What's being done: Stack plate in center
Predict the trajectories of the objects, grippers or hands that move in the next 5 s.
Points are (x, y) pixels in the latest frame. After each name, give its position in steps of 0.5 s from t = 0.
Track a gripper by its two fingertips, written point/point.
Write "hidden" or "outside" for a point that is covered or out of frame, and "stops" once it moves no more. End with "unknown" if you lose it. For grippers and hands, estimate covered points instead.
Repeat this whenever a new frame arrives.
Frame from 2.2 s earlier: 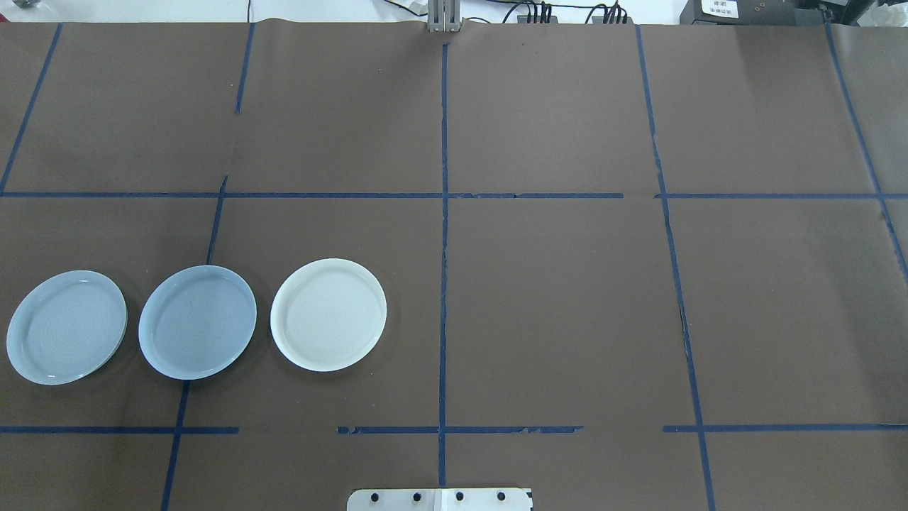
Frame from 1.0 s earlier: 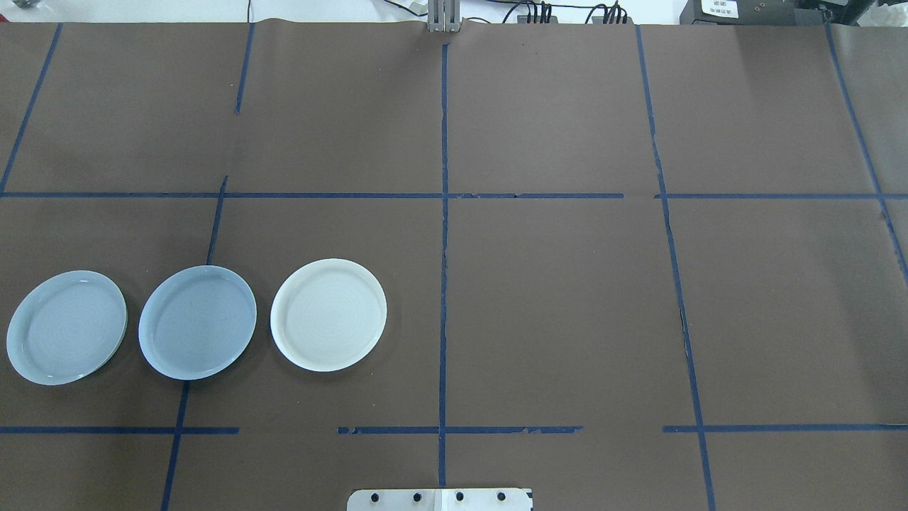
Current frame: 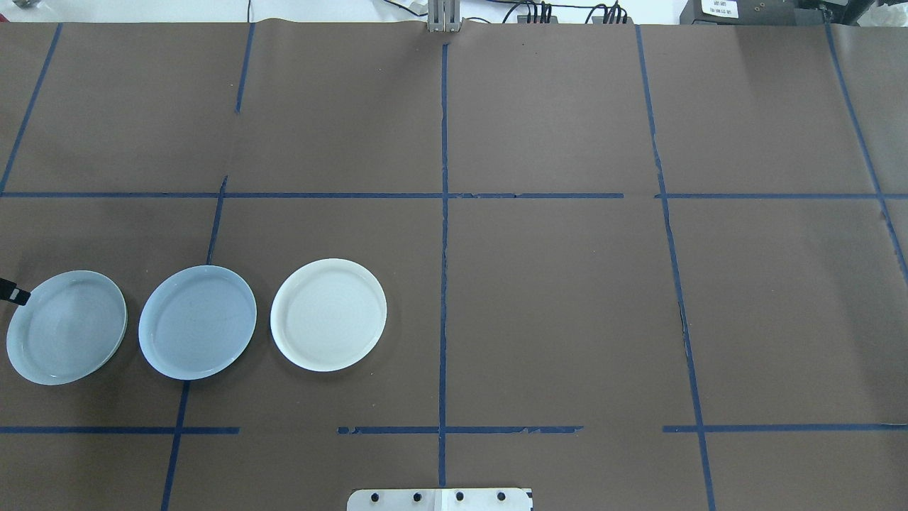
light blue plate: (67, 326) (67, 326) (67, 319) (62, 297) (74, 267) (143, 284) (189, 299) (199, 314) stops
black robot gripper: (27, 298)/(0, 317) (42, 313)/(12, 327) (30, 307)/(20, 313) (17, 288)/(12, 293) (24, 264)/(19, 269) (93, 285)/(88, 289) (139, 300)/(133, 305) (153, 306)/(136, 311) (163, 298)/(120, 309) (222, 286)/(175, 306) (271, 306)/(223, 330)

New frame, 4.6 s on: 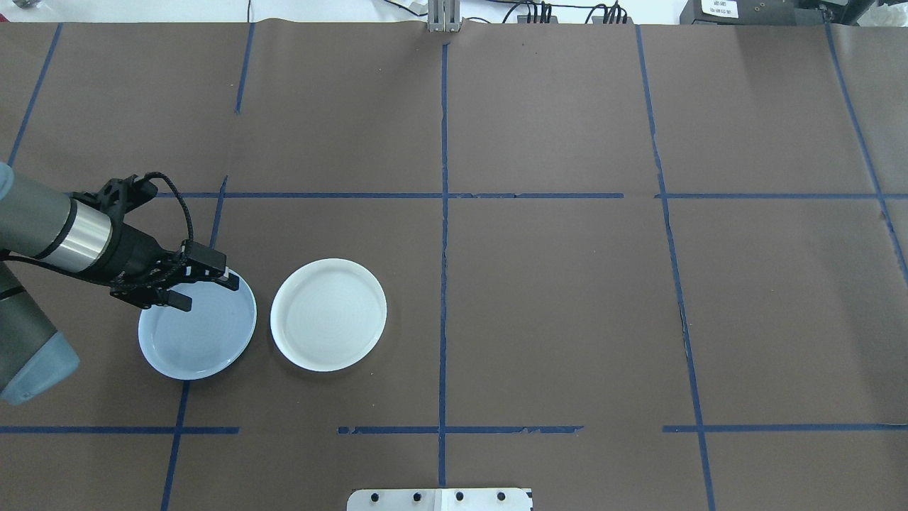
white plate: (328, 315) (328, 315) (328, 315) (332, 319) (343, 330) (338, 330) (274, 317) (194, 317) (174, 322) (180, 317) (189, 317)
black robot gripper: (238, 282)/(191, 305) (282, 313)/(233, 337) (308, 336)/(267, 358) (302, 347)/(284, 358) (294, 355)/(290, 358) (283, 348)/(279, 353) (212, 330)/(207, 334) (130, 322)/(124, 326) (108, 324)/(103, 328) (114, 318)/(108, 323) (120, 307)/(98, 315)

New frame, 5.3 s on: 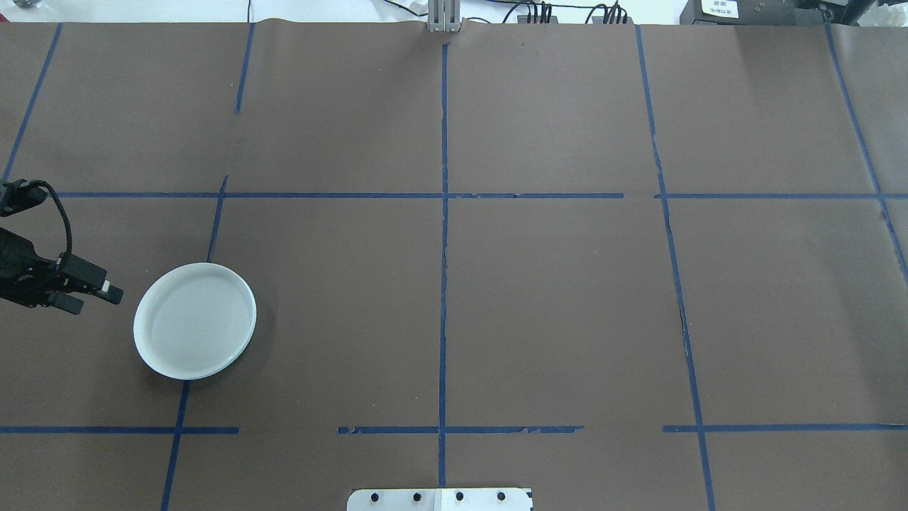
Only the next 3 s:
black robot gripper: (121, 297)/(81, 308) (68, 260)/(24, 267) outside outside outside outside outside

